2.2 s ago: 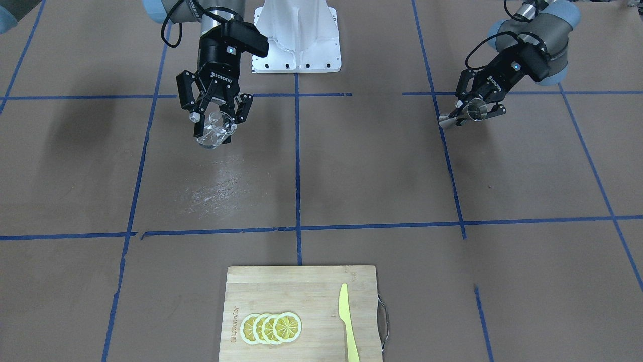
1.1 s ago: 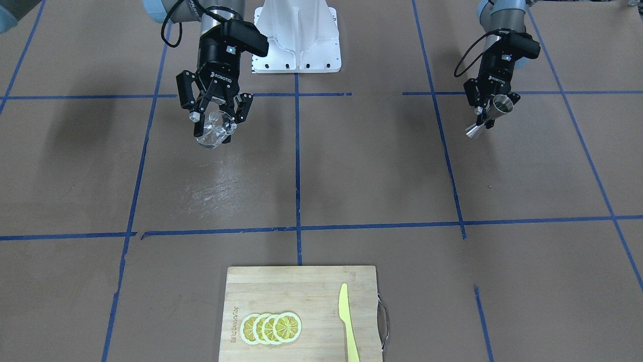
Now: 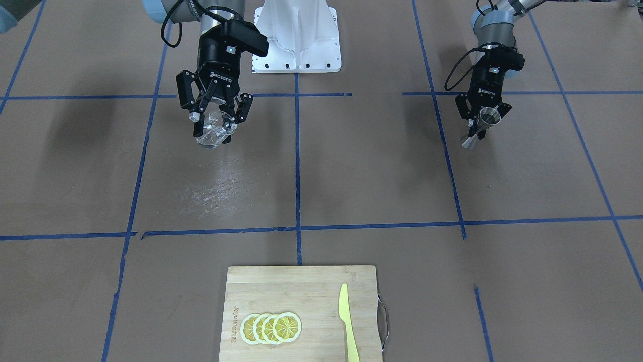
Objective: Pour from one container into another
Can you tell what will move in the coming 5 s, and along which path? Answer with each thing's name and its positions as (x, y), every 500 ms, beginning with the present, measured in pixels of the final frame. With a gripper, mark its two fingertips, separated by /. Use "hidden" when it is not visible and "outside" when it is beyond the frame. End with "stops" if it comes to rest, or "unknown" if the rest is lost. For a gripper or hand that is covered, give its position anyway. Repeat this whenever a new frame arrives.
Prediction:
steel jigger: (482, 126) (478, 128) (474, 131) (470, 134) stops
robot's left gripper: (480, 139)/(472, 137) (476, 140)/(468, 138) (469, 142)/(461, 139) (467, 145)/(460, 142) (465, 147)/(457, 145) (466, 148)/(459, 146) (468, 150)/(461, 147) (468, 150)/(460, 148) (476, 150)/(455, 144) (482, 148)/(450, 139) (482, 143)/(450, 133)

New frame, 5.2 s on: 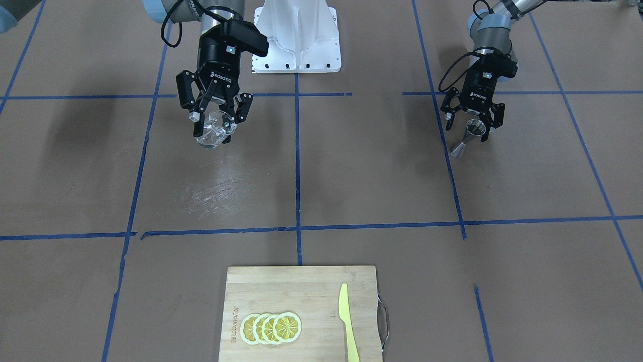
robot's left gripper: (482, 141)/(450, 131) (490, 137)/(457, 126) (491, 130)/(457, 118) (504, 138)/(468, 122) (542, 156)/(503, 139) (597, 176)/(551, 162) (619, 178)/(570, 166) (633, 175)/(588, 162) outside/(640, 153) outside outside

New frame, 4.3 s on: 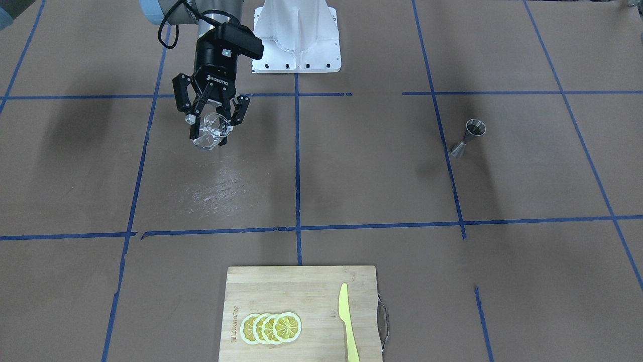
clear glass cup: (211, 131) (210, 132) (196, 135) (181, 139) (161, 145) (140, 151) (126, 156) stops
robot's right gripper: (221, 138)/(196, 132) (219, 139)/(195, 133) (213, 142)/(188, 136) (194, 148)/(168, 146) (179, 155)/(154, 154) (154, 160)/(132, 160) (137, 166)/(116, 165) (138, 166)/(118, 165) (141, 165)/(121, 164) (140, 167)/(120, 166) (136, 168)/(116, 167)

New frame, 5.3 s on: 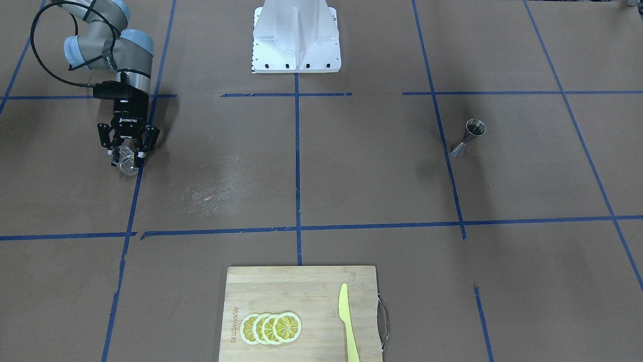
robot's right gripper: (136, 168)/(116, 167) (136, 168)/(116, 167) (146, 163)/(110, 162) (149, 163)/(113, 162) (146, 162)/(110, 161) (141, 161)/(105, 160) (139, 151)/(100, 150) (127, 158)/(84, 157) (77, 181)/(27, 181) outside outside

